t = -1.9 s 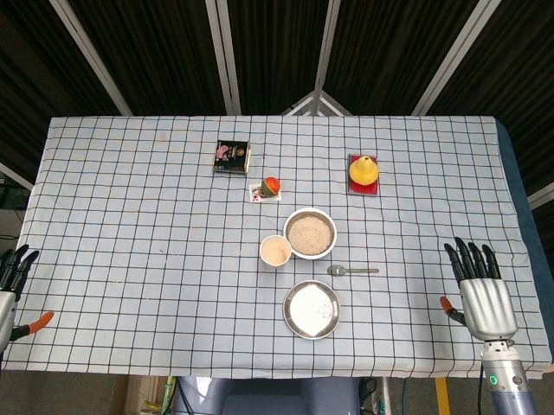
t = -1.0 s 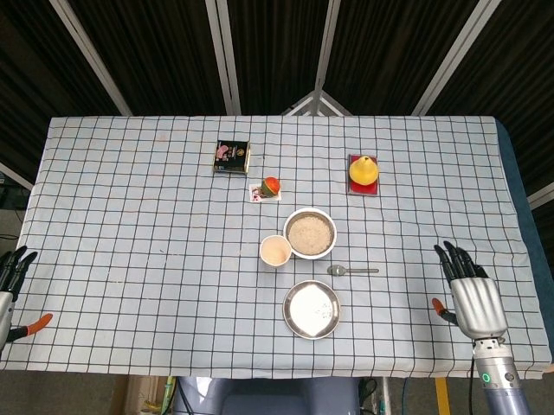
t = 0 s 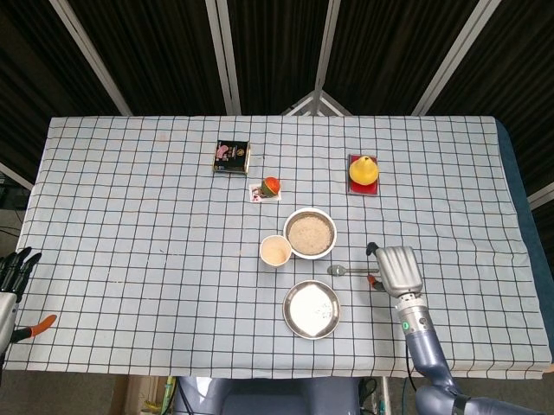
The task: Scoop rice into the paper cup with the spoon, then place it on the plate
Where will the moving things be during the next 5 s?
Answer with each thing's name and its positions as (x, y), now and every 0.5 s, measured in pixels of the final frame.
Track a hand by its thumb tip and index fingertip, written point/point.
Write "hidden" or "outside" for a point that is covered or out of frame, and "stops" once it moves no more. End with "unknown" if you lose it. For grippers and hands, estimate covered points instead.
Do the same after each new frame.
metal spoon: (351, 271) (351, 271) (351, 271) (351, 271) (351, 271) (351, 271) (351, 271) (351, 270) (353, 265) (363, 252) (375, 230)
left robot hand: (55, 316)/(41, 254) (63, 315)/(51, 252) (65, 314)/(53, 252) (66, 313)/(55, 252) (66, 313)/(54, 251) (66, 313)/(54, 251) (66, 313)/(54, 251) (66, 313)/(54, 251) (67, 313)/(55, 251) stops
right robot hand: (370, 277)/(368, 252) (363, 268)/(364, 254) (365, 273)/(366, 260) (366, 275)/(368, 265) (367, 274)/(369, 266) (368, 272)/(370, 266) (369, 272)/(370, 266) (369, 272)/(370, 266) (371, 269)/(372, 264) (382, 257)/(383, 250) (395, 234)/(396, 227)

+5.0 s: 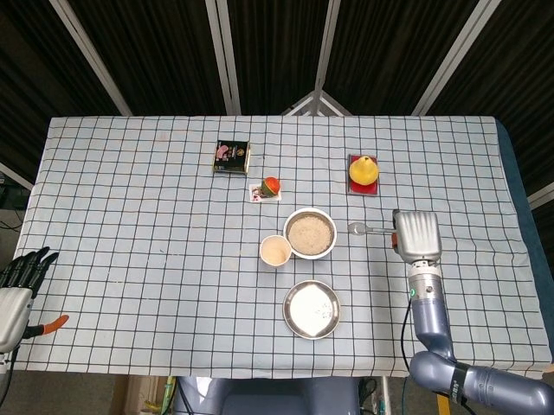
metal spoon: (375, 230) (345, 228) (339, 224) (336, 225) (331, 227) (323, 231) (324, 233) (328, 235) (331, 236) stops
right robot hand: (395, 234)/(396, 227) (361, 233)/(361, 225) (351, 226)/(349, 217) (346, 223)/(343, 215) (341, 224)/(338, 216) (333, 227)/(330, 220) (334, 229)/(330, 220) (339, 233)/(336, 224) (345, 236)/(342, 228) stops

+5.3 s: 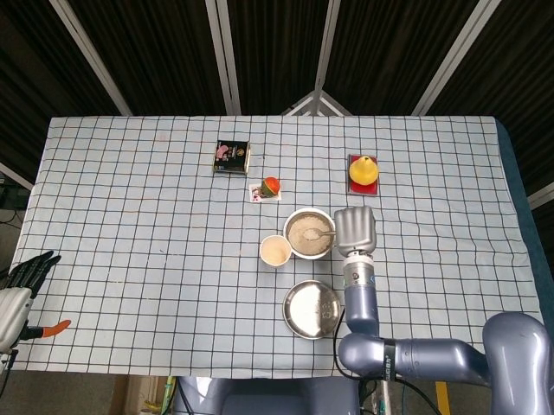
metal spoon: (331, 233) (322, 237) (307, 245) (301, 245) (296, 244) (291, 244) (288, 242) (289, 240) (291, 239) (293, 236) (296, 234)
right robot hand: (345, 236)/(343, 228) (337, 239)/(335, 232) (321, 246)/(319, 239) (314, 246)/(310, 238) (308, 245)/(303, 236) (302, 241)/(296, 232) (298, 239)/(292, 230) (299, 235)/(292, 229) (302, 235)/(298, 227) (305, 233)/(303, 225) (307, 231)/(307, 223)

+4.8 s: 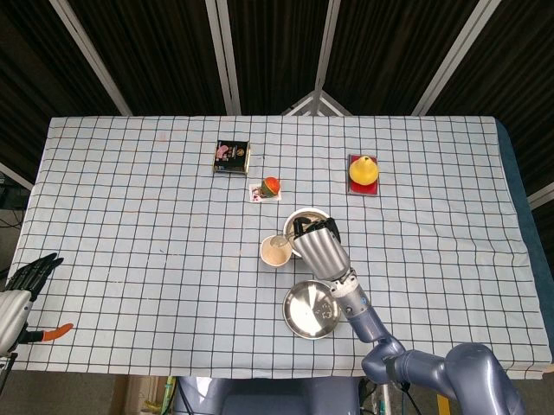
metal spoon: (295, 233) (297, 235) (295, 237) (295, 240) (295, 239) (299, 238) (321, 248) (333, 278) (333, 299) stops
right robot hand: (307, 230)/(306, 222) (307, 232)/(307, 225) (305, 233)/(304, 226) (305, 237)/(305, 231) (305, 236)/(304, 229) (310, 235)/(308, 228) (334, 246)/(329, 239) (346, 276)/(342, 268) (346, 295)/(343, 287) (344, 294)/(339, 281) (363, 286)/(354, 253)

